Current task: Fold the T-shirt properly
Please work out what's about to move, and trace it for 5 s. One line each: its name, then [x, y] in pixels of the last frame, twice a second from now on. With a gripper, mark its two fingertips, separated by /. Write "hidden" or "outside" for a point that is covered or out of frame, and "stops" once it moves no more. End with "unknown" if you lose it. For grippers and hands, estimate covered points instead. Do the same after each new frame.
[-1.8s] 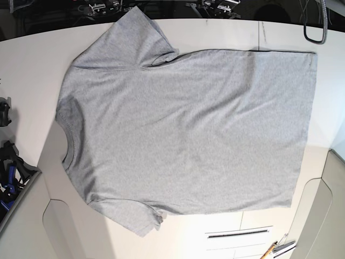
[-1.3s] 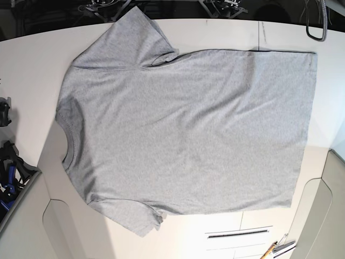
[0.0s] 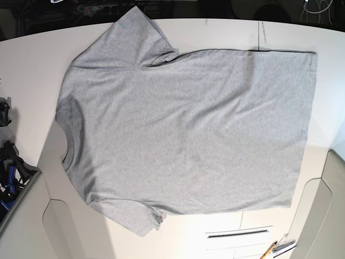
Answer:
robot's left gripper: outside [314, 23]/[314, 23] [311, 41]/[311, 41] [316, 57]/[309, 53] [317, 59]/[309, 55] [317, 60]/[309, 57] [318, 56]/[310, 53] [330, 55]/[326, 57] [331, 64]/[327, 66] [331, 60]/[324, 64] [308, 64]/[303, 67]
robot's right gripper: outside [87, 33]/[87, 33] [88, 59]/[88, 59] [88, 59]/[73, 61] [77, 69]/[64, 64] [77, 73]/[66, 66] [82, 68]/[81, 68] stops

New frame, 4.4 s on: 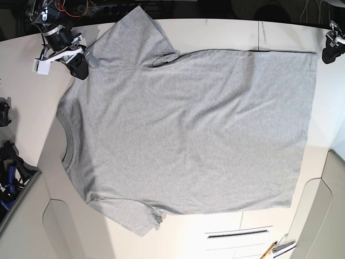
grey T-shirt: [182, 126] [182, 126] [187, 121] [191, 114] [189, 104] [185, 104] [184, 110] [182, 118] [181, 123] stops
robot's left gripper: [332, 60]/[324, 64] [312, 64]/[306, 68] [302, 59]/[299, 61] [320, 48]/[319, 48] [323, 42]/[322, 42] [332, 52]/[331, 53] [312, 85]/[311, 85] [319, 97]/[318, 97] [322, 101]/[320, 101] [325, 99]/[315, 99] [344, 99]/[334, 100]
robot's right gripper: [83, 68]/[82, 67] [83, 68]/[82, 67] [83, 68]/[82, 67] [80, 62]/[79, 62] [79, 35]/[78, 35] [76, 47]/[74, 47] [80, 87]/[78, 87] [74, 100]/[73, 100] [72, 100]/[71, 100] [80, 103]/[66, 102] [74, 68]/[63, 68]

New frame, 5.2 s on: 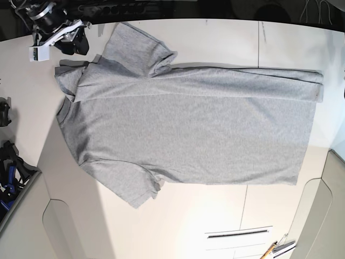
grey T-shirt: [181, 123] [181, 123] [182, 124] [183, 127] [182, 126] [182, 126] [182, 126] [182, 115] [184, 97] [187, 93] [186, 93]
robot's left gripper: outside/[344, 103] outside outside outside outside outside/[344, 105] [302, 91]/[302, 91] [294, 65]/[293, 65] [300, 38]/[300, 38] [303, 56]/[295, 54] [303, 63]/[295, 60]
robot's right gripper: [82, 52]/[71, 51] [131, 38]/[121, 38] [139, 35]/[138, 35] [133, 115]/[133, 115] [144, 136]/[129, 141] [115, 145]/[115, 145] [78, 104]/[78, 104] [80, 77]/[80, 77] [66, 58]/[66, 58] [60, 92]/[60, 92] [39, 154]/[23, 151]

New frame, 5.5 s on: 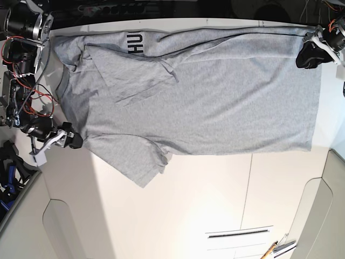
grey T-shirt: [186, 93] [186, 93] [186, 93] [186, 93] [186, 91] [187, 86] [186, 74] [186, 66] stops
robot's left gripper: [303, 67]/[295, 64] [306, 80]/[297, 77] [338, 130]/[328, 133] [311, 144]/[301, 149] [303, 149]/[302, 149] [319, 150]/[318, 150] [322, 102]/[322, 102] [324, 100]/[318, 102] [327, 109]/[319, 110] stops
robot's right gripper: [80, 141]/[68, 139] [87, 136]/[86, 136] [87, 136]/[86, 136] [87, 135]/[86, 135] [87, 136]/[87, 136] [79, 130]/[78, 130] [67, 89]/[66, 89] [79, 87]/[67, 91] [84, 148]/[70, 150] [109, 126]/[98, 127] [121, 117]/[120, 117]

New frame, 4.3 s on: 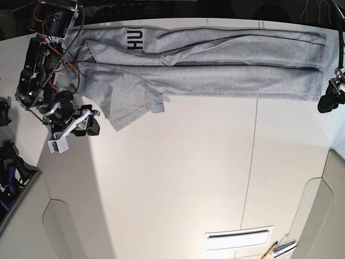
grey T-shirt: [186, 66] [186, 66] [187, 64] [189, 63] [189, 63] [189, 63] [189, 63] [189, 63] [191, 63] [190, 63] [171, 63]
robot's left gripper: [327, 110]/[320, 110] [327, 109]/[320, 110] [327, 109]/[320, 110] [327, 110]/[320, 111] [331, 111]/[324, 112] [343, 77]/[334, 79] [332, 69]/[326, 75] [315, 75]/[310, 80] [315, 78]/[314, 79] [312, 91]/[312, 91] [246, 84]/[246, 83]
robot's right gripper: [94, 133]/[83, 133] [124, 120]/[123, 120] [124, 104]/[123, 105] [144, 66]/[143, 67] [155, 66]/[141, 74] [109, 92]/[93, 97] [79, 96]/[64, 99] [79, 96]/[64, 99] [79, 96]/[64, 99] [78, 95]/[63, 98] [67, 93]/[51, 96]

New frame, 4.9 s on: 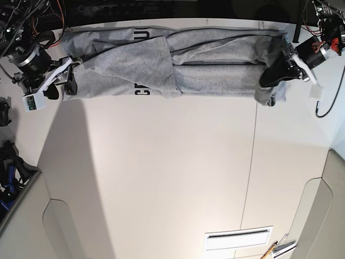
grey T-shirt: [174, 63] [163, 62] [157, 61] [156, 61] [157, 61] [157, 61] [157, 60] [157, 60] [157, 60] [157, 60] [161, 63]
robot's left gripper: [262, 84]/[261, 83] [201, 79]/[200, 78] [182, 74]/[181, 72] [184, 78]/[180, 72] [184, 80]/[180, 74] [211, 94]/[210, 93] [221, 74]/[221, 74] [221, 75]/[221, 75] [221, 76]/[221, 76] [221, 76]/[221, 76] [264, 85]/[264, 85]
robot's right gripper: [69, 94]/[53, 97] [47, 88]/[32, 89] [48, 90]/[34, 90] [48, 90]/[34, 90] [49, 90]/[35, 91] [49, 90]/[35, 91] [49, 90]/[35, 91] [46, 95]/[27, 93] [77, 82]/[65, 77] [83, 73]/[73, 70] [76, 80]/[75, 80]

